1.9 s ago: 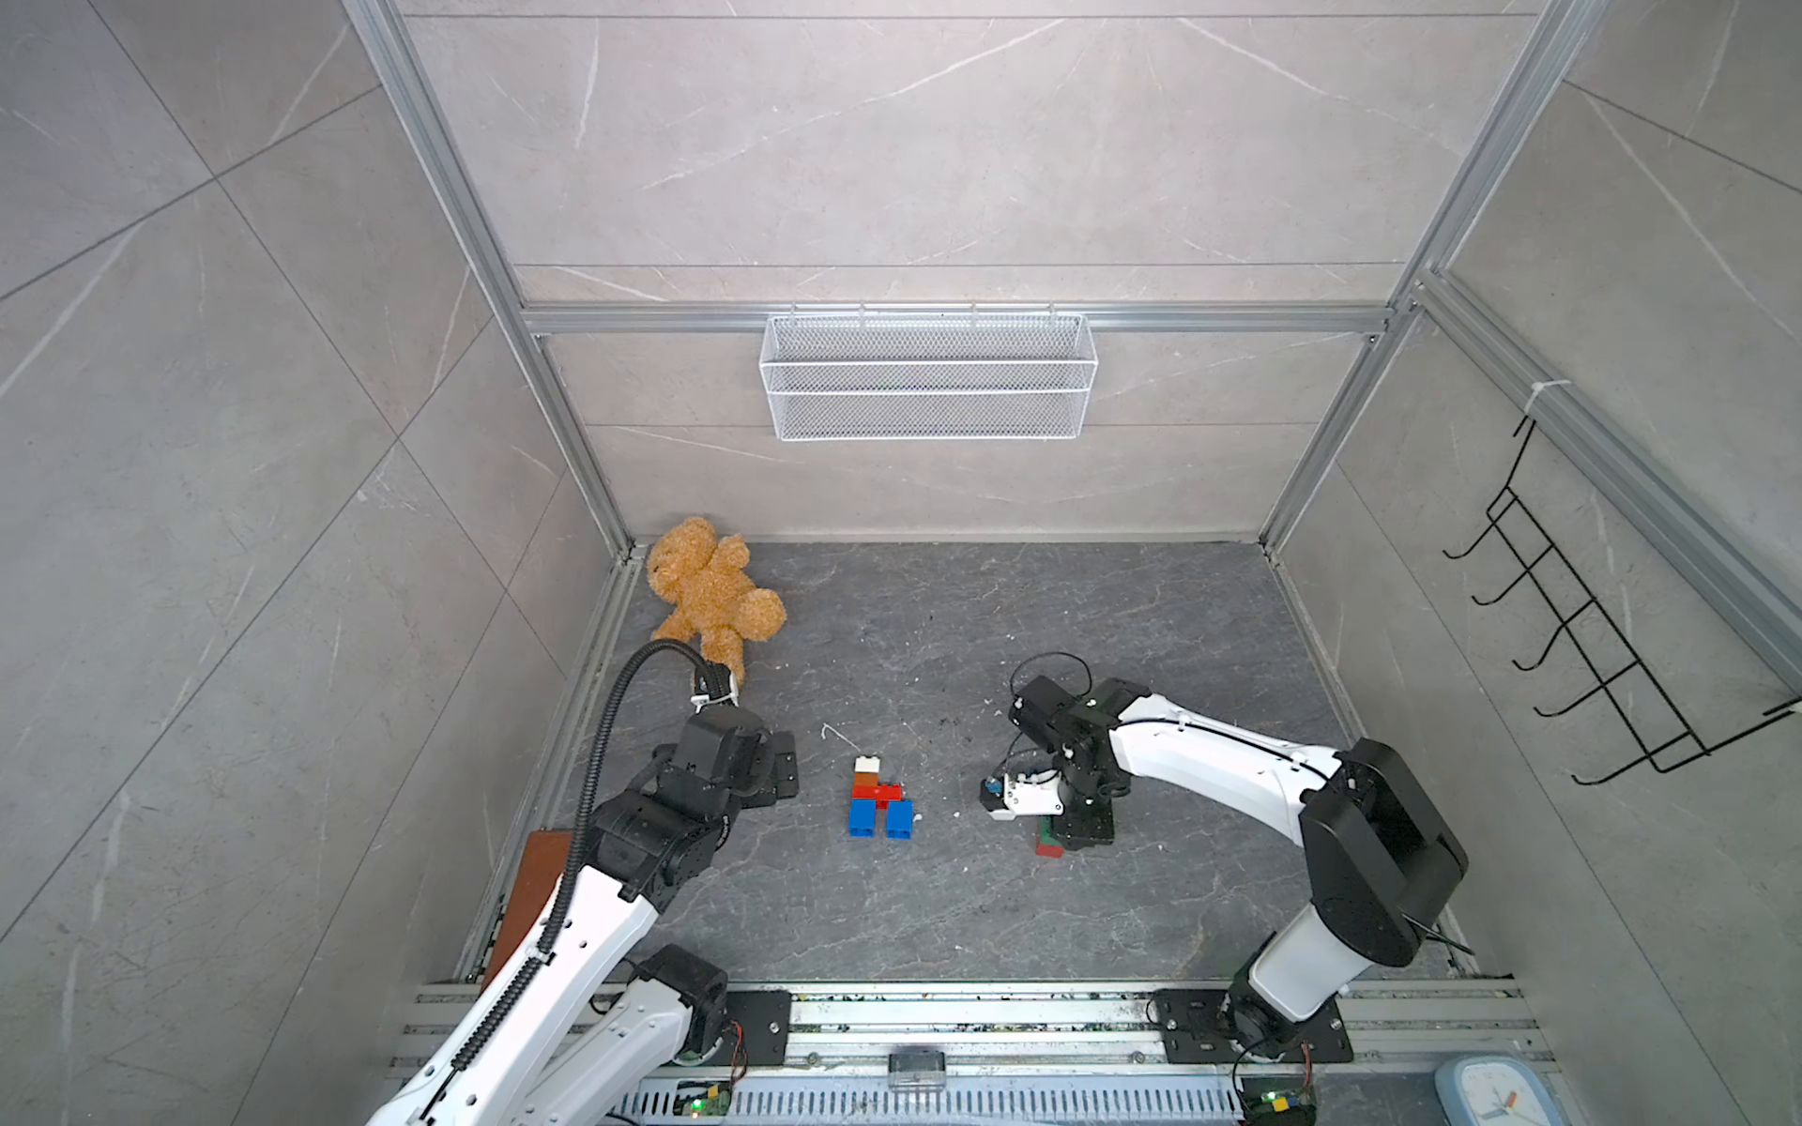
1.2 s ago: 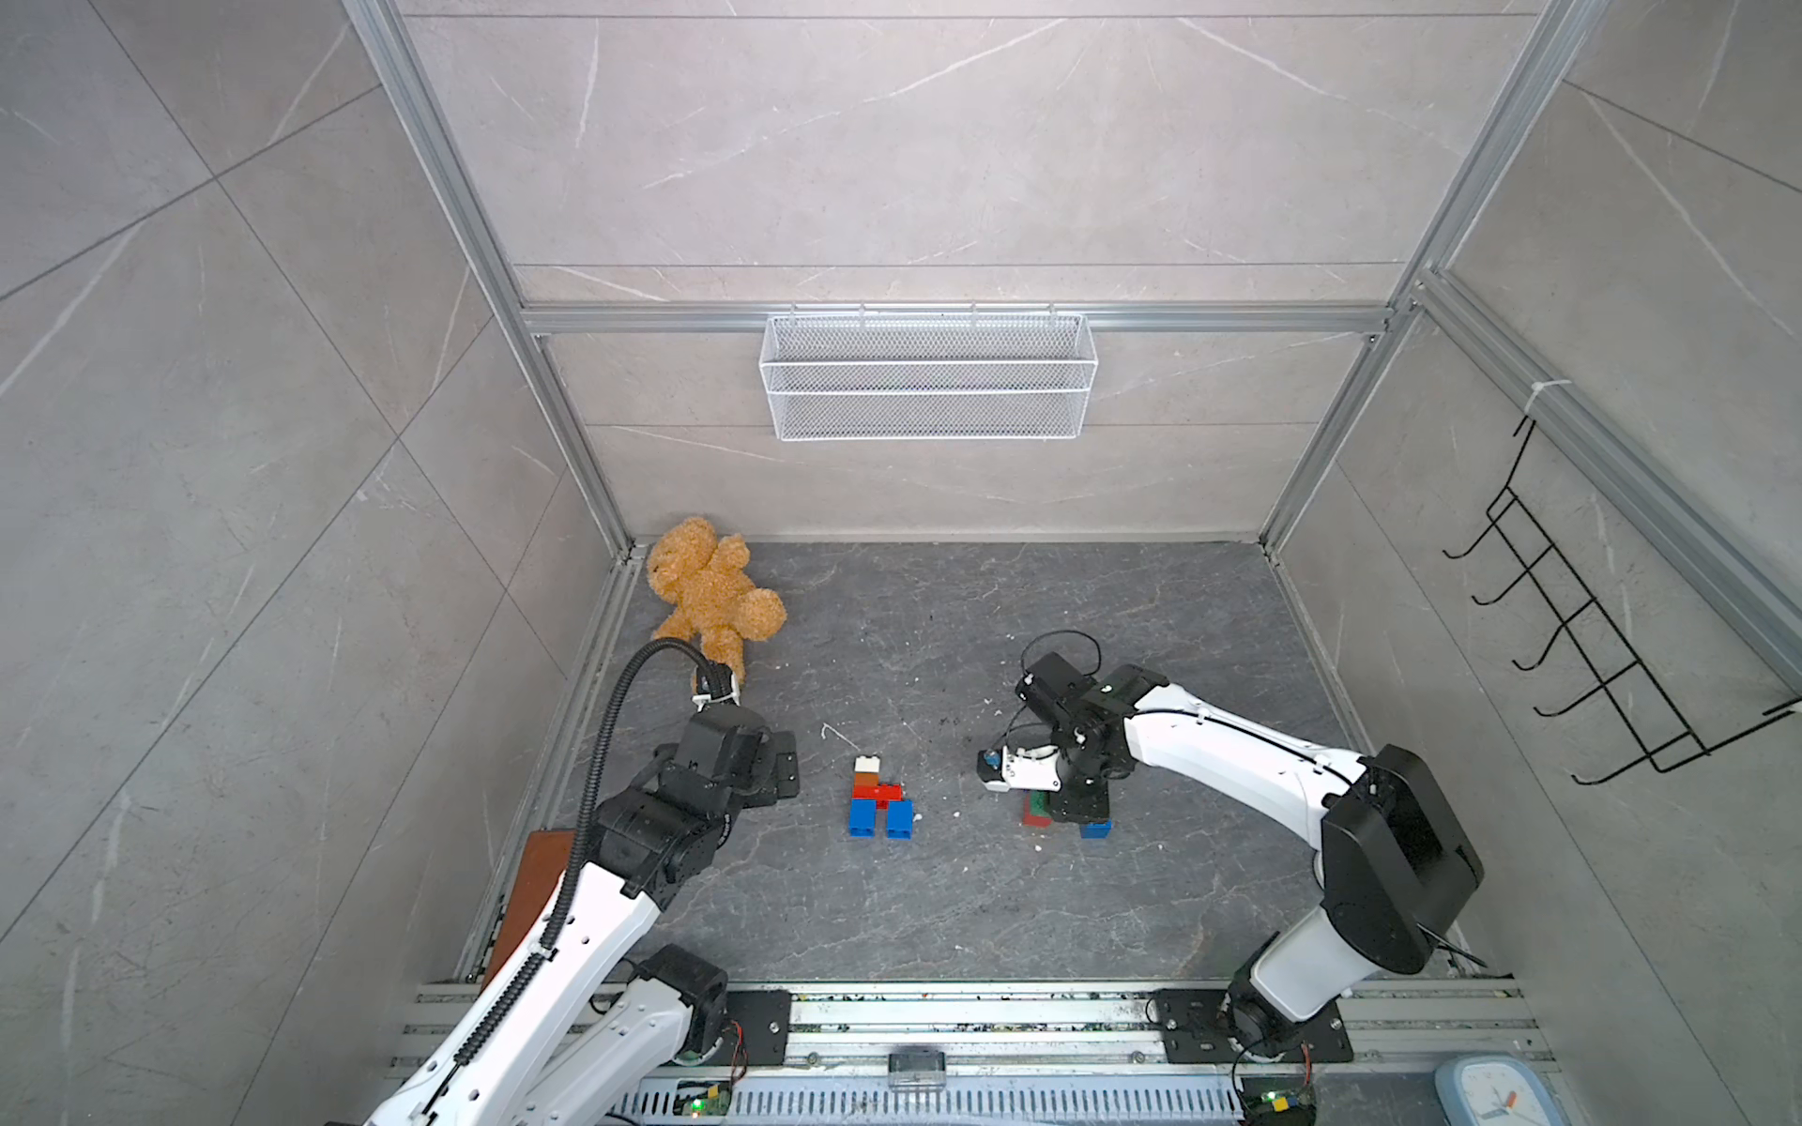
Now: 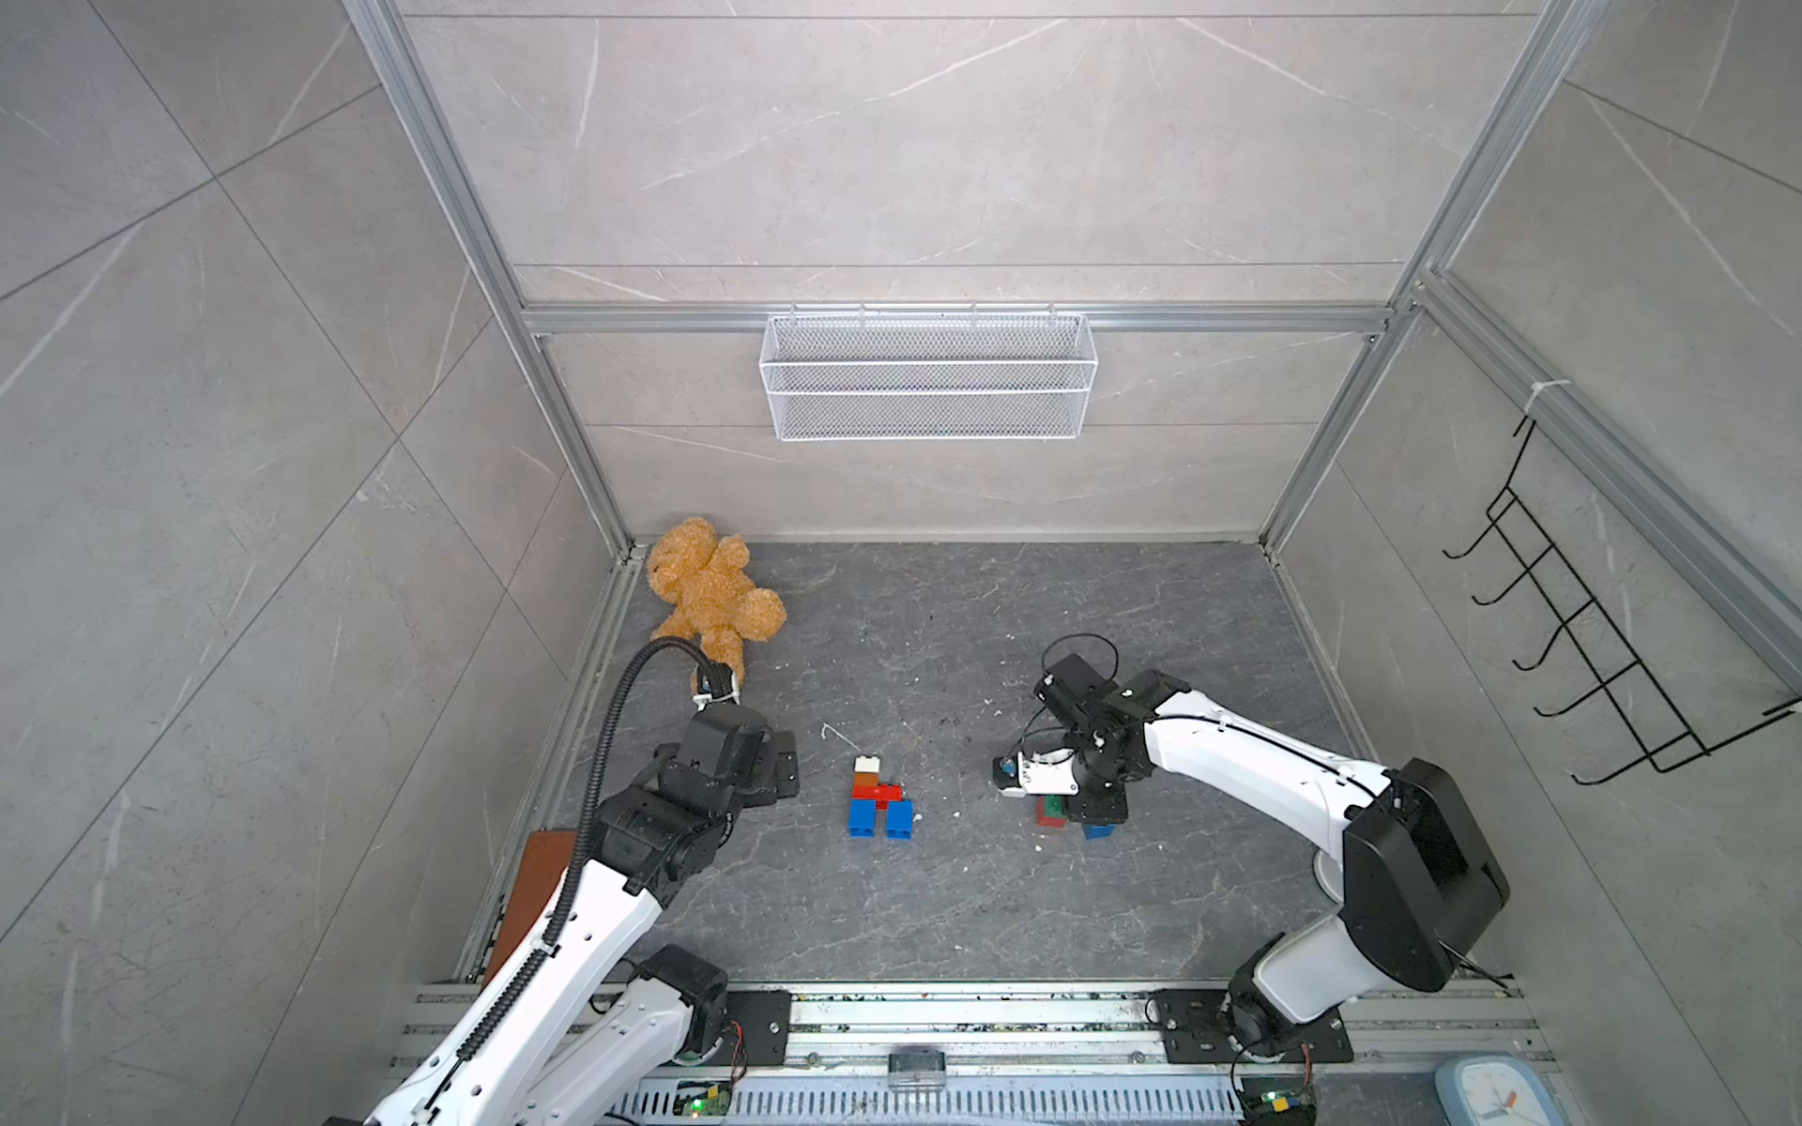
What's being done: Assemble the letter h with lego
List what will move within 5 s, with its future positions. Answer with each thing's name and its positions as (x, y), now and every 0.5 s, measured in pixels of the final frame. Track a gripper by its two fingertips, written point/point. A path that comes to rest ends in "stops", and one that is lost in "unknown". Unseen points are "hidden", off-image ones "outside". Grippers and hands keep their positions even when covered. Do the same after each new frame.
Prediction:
robot's right gripper: (1074, 819)/(1072, 794) (1080, 825)/(1078, 801) (1080, 826)/(1078, 802) (1074, 831)/(1072, 808) (1072, 834)/(1071, 811) (1068, 834)/(1068, 810) (1064, 833)/(1065, 810) (1049, 835)/(1050, 811) (1045, 836)/(1046, 813) (1039, 860)/(1045, 791) (1029, 782)/(1059, 714)

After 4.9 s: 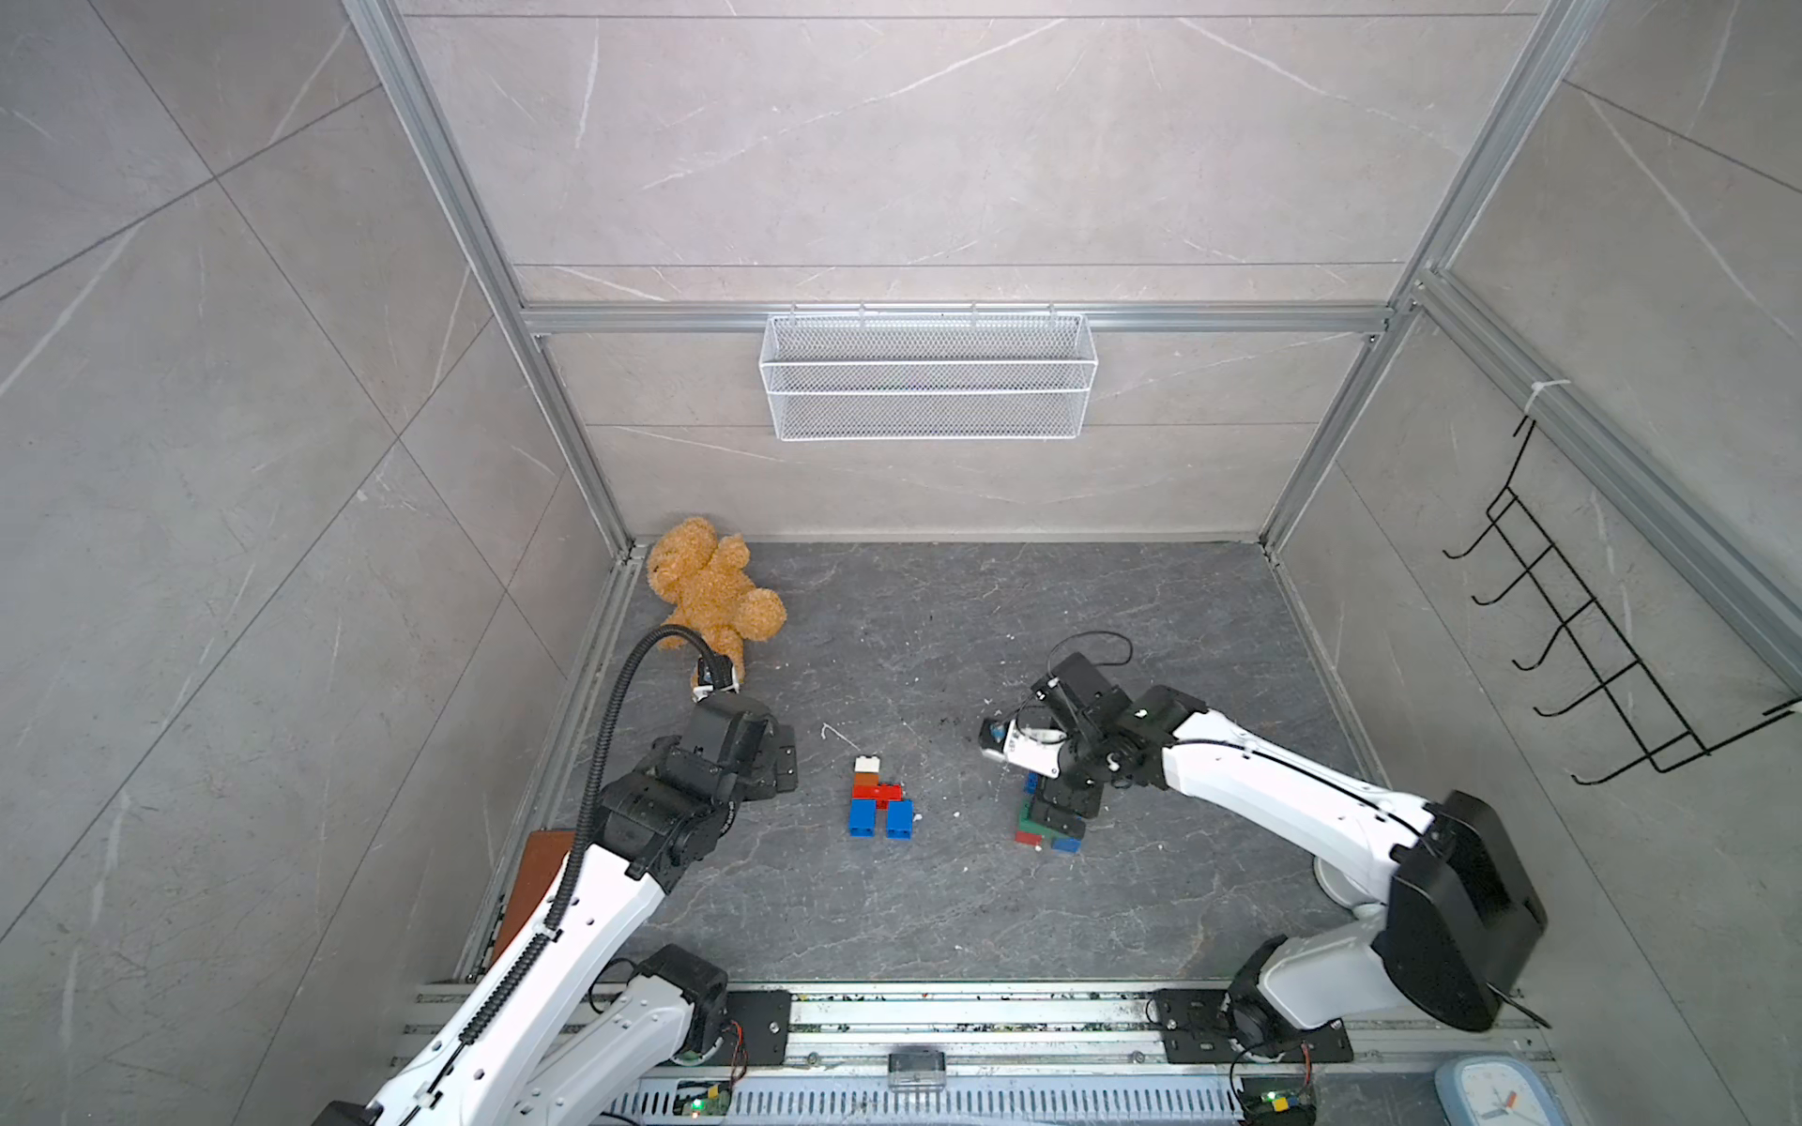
robot's right gripper: (1035, 818)/(1051, 747) (1034, 703)/(1106, 692) (1074, 696)/(1143, 716) (1070, 738)/(1109, 751) (1058, 745)/(1098, 757) (1063, 750)/(1093, 758) (1068, 752)/(1090, 757) (1029, 787)/(1055, 789) (1023, 818)/(1048, 820) stops

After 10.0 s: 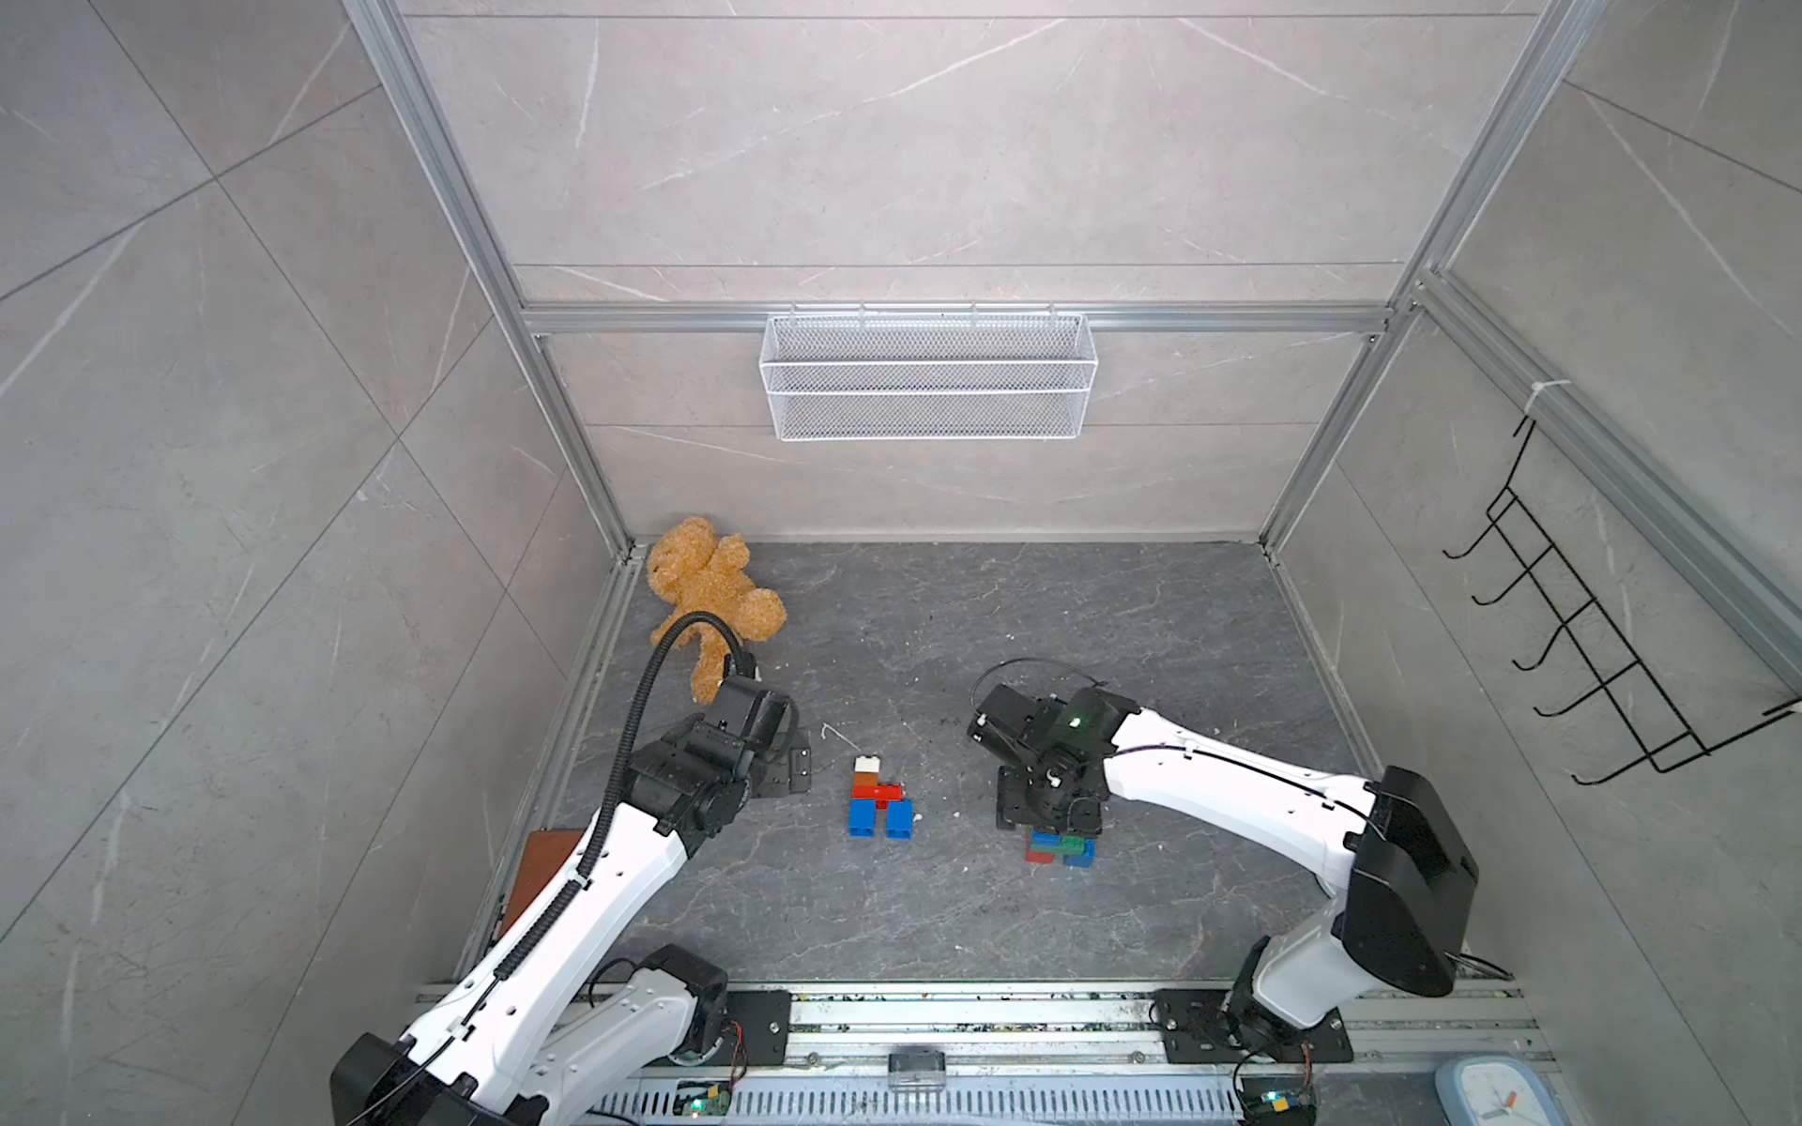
robot's right gripper: (1011, 817)/(1066, 822) (1021, 767)/(1069, 780) (1018, 776)/(1061, 787) (1022, 784)/(1064, 794) (1025, 784)/(1060, 793) (1026, 780)/(1053, 785) (1028, 782)/(1051, 785) (1040, 784)/(1064, 785) (1046, 777)/(1071, 777) (1029, 792)/(1056, 792) (1038, 821)/(1065, 822)

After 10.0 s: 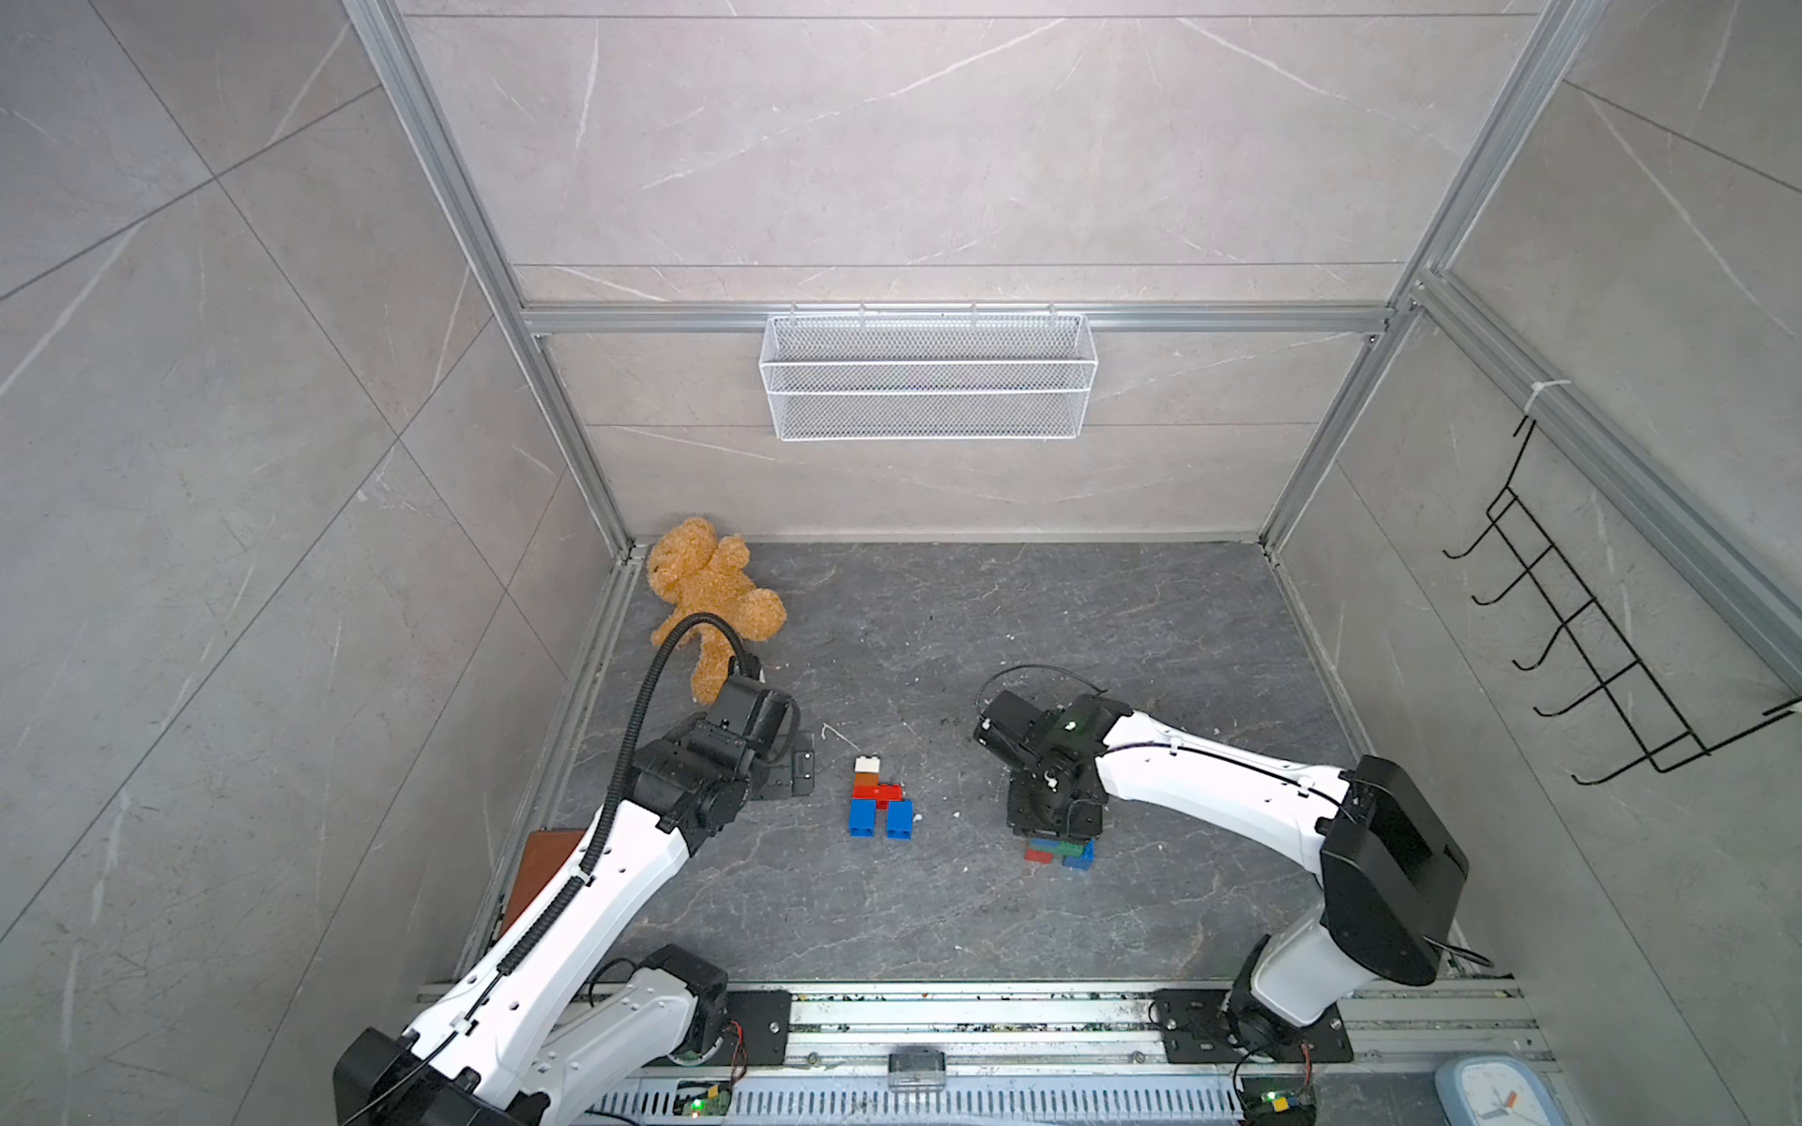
robot's right gripper: (1028, 828)/(1060, 833) (1020, 833)/(1082, 836) (1038, 814)/(1106, 816) (1016, 855)/(1091, 845) (1027, 855)/(1086, 854) (1037, 845)/(1088, 846) (1047, 838)/(1085, 839) (1047, 830)/(1081, 831) (1050, 828)/(1076, 829) (1041, 808)/(1069, 808) (1027, 799)/(1055, 798)

